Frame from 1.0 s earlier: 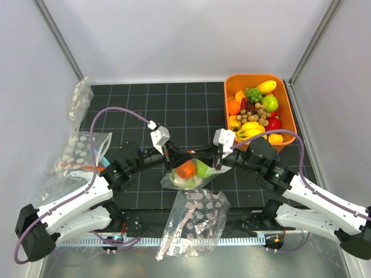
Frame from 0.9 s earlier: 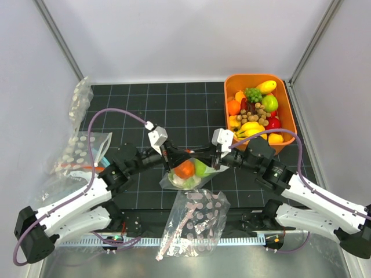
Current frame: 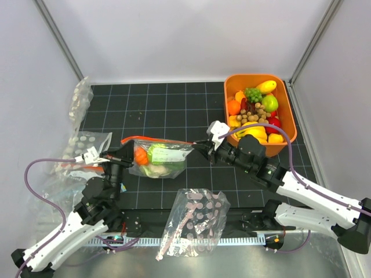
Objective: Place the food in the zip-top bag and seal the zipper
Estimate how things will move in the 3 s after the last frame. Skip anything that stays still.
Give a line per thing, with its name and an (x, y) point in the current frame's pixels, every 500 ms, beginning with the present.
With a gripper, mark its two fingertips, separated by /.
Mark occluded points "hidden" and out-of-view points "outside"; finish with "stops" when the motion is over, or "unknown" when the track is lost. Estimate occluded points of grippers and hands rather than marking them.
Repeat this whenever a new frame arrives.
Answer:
clear zip-top bag of vegetables with orange zipper: (159, 158) (170, 152) (187, 147) (196, 144) (203, 143) (203, 143) (198, 179)
robot's left gripper: (130, 139)/(130, 139) (144, 135)/(144, 135) (160, 134)/(161, 134) (168, 132)/(171, 133) (180, 126)/(191, 129) (157, 121)/(176, 122) (123, 136)/(137, 129)
robot's right gripper: (194, 143)/(195, 141) (202, 136)/(204, 134) (217, 129)/(219, 128) (224, 128)/(226, 127) (235, 127)/(238, 128) (232, 123)/(255, 128) (249, 118)/(270, 129)

